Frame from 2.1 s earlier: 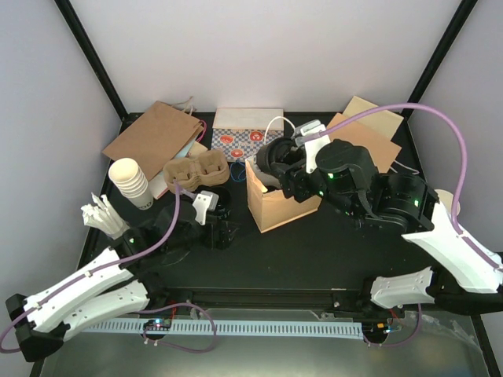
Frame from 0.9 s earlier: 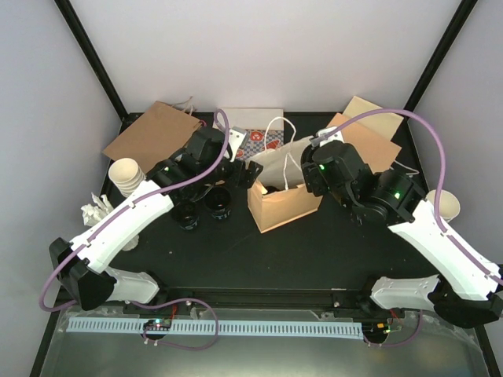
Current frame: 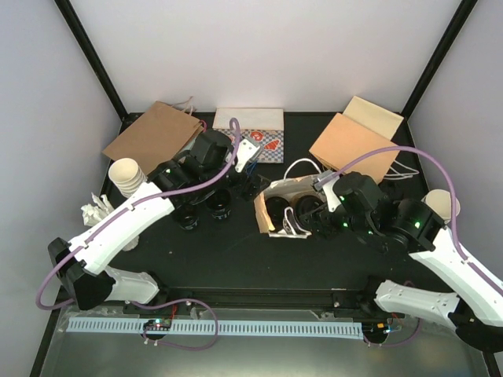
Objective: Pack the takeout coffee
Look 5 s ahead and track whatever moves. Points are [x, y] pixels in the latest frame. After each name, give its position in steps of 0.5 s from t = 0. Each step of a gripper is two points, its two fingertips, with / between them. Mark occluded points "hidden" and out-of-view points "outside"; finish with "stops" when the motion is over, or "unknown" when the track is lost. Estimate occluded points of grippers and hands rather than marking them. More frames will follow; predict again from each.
orange paper bag with white handles: [292, 206] [296, 220] [294, 218] [289, 216] [283, 214] [281, 215] [280, 217] [281, 219] [283, 221] [284, 221] [284, 225]
black lidded coffee cup: [307, 210] [306, 216] [310, 215] [303, 220] [293, 226] [293, 229] [296, 235] [296, 236] [296, 227] [296, 216] [286, 231]
black lidded coffee cup: [277, 210] [280, 215] [279, 215] [273, 215] [264, 215] [262, 217] [260, 219] [261, 219] [261, 219] [261, 220] [262, 227]
brown pulp cup carrier: [291, 210] [292, 214] [292, 212] [287, 212] [281, 211] [279, 213] [278, 215] [279, 215] [279, 214] [279, 214] hidden
robot's left gripper: [248, 164]/[269, 184] [269, 176]/[284, 198] [275, 187]/[282, 198] [276, 192]/[276, 192] [260, 187]/[260, 187] [256, 188]/[257, 188] [255, 188]/[255, 189] [255, 189]/[256, 189] [257, 198]/[257, 198] [257, 202]/[257, 202] [259, 207]/[259, 207]
robot's right gripper: [302, 219]/[322, 207] [301, 224]/[321, 212] [305, 221]/[326, 209] [311, 219]/[333, 208] [293, 231]/[311, 217] [293, 239]/[308, 222] [299, 244]/[311, 225] [297, 253]/[309, 234] [303, 236]/[318, 217] [301, 226]/[317, 204] [292, 240]/[302, 216]

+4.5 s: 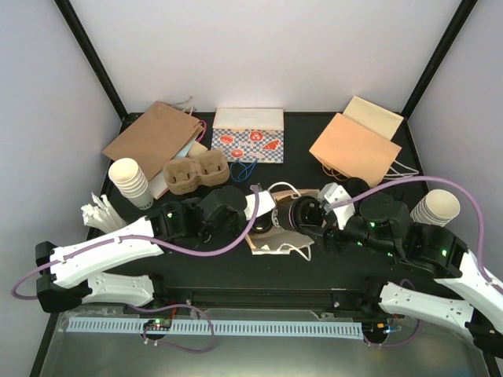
orange paper bag with white handles: [284, 221] [284, 225] [283, 230] [277, 236] [273, 226] [268, 221] [271, 229] [274, 228] [275, 225] [276, 227] [278, 229]
black lidded coffee cup: [297, 214] [287, 230] [276, 245] [271, 252] [272, 241] [280, 230] [288, 228] [291, 227] stops
black lidded coffee cup: [261, 220] [262, 227] [263, 233] hidden hidden hidden hidden hidden hidden hidden hidden
robot's left gripper: [257, 202]/[257, 202] [258, 206]/[259, 206] [259, 213]/[260, 213] [256, 227]/[256, 228] [249, 222]/[249, 222] [243, 225]/[243, 225] [250, 219]/[250, 219] [256, 220]/[256, 220] stops
robot's right gripper: [301, 226]/[317, 205] [293, 238]/[304, 213] [275, 263]/[279, 237] [261, 273]/[265, 247] [267, 260]/[276, 234] [281, 246]/[292, 222] [285, 241]/[291, 219] [284, 249]/[286, 226] [288, 250]/[288, 228] [294, 248]/[292, 227] [294, 246]/[292, 225]

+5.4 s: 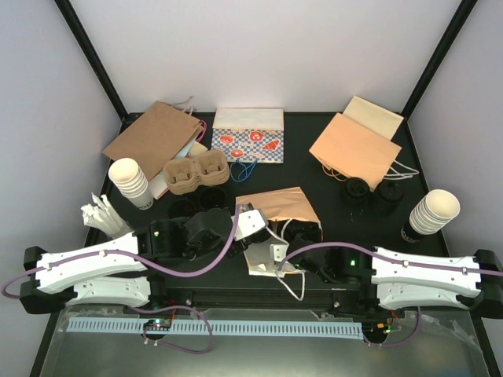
robot's left gripper: [257, 222]/[257, 223] [258, 224]/[258, 224] [258, 225]/[258, 225] [259, 226]/[259, 226] [259, 227]/[259, 227] [260, 228]/[260, 228] [262, 228]/[262, 228] [259, 220]/[266, 235] [244, 192]/[263, 223] [217, 152]/[244, 160] [245, 154]/[263, 157]
robot's right gripper: [293, 244]/[293, 223] [288, 239]/[289, 217] stops

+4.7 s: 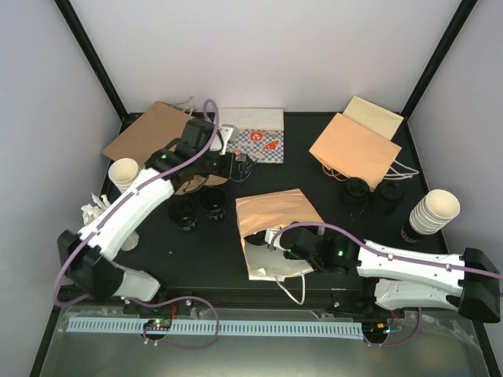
robot's left gripper: [228, 160]/[254, 166] [255, 155]/[268, 158] [269, 167]/[274, 168] [272, 174]/[275, 175] [272, 179]/[274, 180] [276, 185]/[278, 185] [279, 189]/[281, 190] [281, 194]/[282, 194] stops
robot's right gripper: [287, 238]/[291, 216] [285, 238]/[290, 216] [286, 238]/[291, 216] [284, 237]/[290, 216] [284, 237]/[290, 216] [284, 235]/[290, 214] [284, 231]/[290, 211] [283, 229]/[289, 209] [281, 227]/[288, 207] [279, 226]/[287, 206] [284, 229]/[288, 209]

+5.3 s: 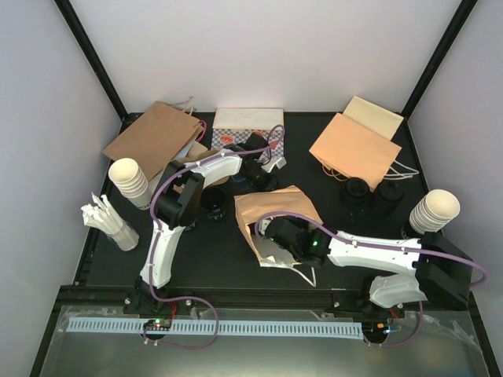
orange paper bag with white handles: [279, 225] [280, 225] [281, 226] [282, 226] [282, 225] [284, 227] [287, 233] [288, 239] [287, 241] [287, 241] [284, 231]
black lidded coffee cup: [258, 220] [258, 220] [259, 220] hidden hidden [265, 222] [266, 227] [266, 233] [265, 236] [266, 237] [264, 231]
robot's left gripper: [281, 195]/[282, 195] [281, 195]/[282, 195] [281, 195]/[282, 195] [281, 195]/[283, 195] [281, 194]/[283, 194] [282, 196]/[284, 196] [284, 204]/[285, 204] [284, 208]/[285, 209] [285, 210]/[288, 211] [284, 197]/[292, 200] [253, 154]/[268, 160]
robot's right gripper: [287, 229]/[290, 209] [289, 230]/[292, 210] [292, 231]/[295, 211] [295, 230]/[297, 210] [296, 228]/[299, 209] [299, 233]/[302, 209] [301, 243]/[304, 213] [299, 250]/[301, 218] [295, 254]/[298, 221] [294, 255]/[297, 222] [291, 245]/[296, 213]

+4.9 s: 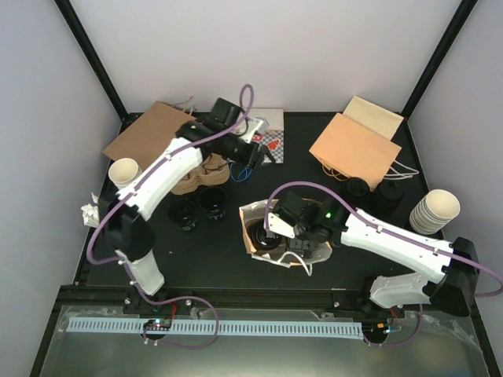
orange paper bag with white handles: [285, 233] [278, 215] [275, 209] [278, 201] [281, 195] [286, 192] [286, 199] stops
black lidded coffee cup: [265, 234] [261, 213] [264, 201] [267, 197] [272, 194] [279, 193] [276, 201] [272, 206] stops
brown pulp cup carrier: [281, 229] [277, 212] hidden [280, 203] hidden hidden hidden hidden hidden hidden hidden
robot's left gripper: [260, 158]/[275, 164] [223, 163]/[239, 172] [225, 173]/[239, 183] [233, 178]/[246, 185] [250, 179]/[254, 180] [255, 168]/[255, 168] [254, 177]/[254, 177] [251, 181]/[251, 181] [252, 182]/[252, 182] [250, 181]/[256, 181] [240, 176]/[259, 177]
robot's right gripper: [292, 247]/[296, 214] [284, 231]/[290, 199] [277, 228]/[285, 196] [276, 223]/[285, 192] [273, 210]/[285, 180] [267, 197]/[285, 168] [258, 190]/[281, 170] [256, 175]/[274, 171] [267, 156]/[281, 155] [295, 145]/[326, 142] [312, 156]/[349, 154]

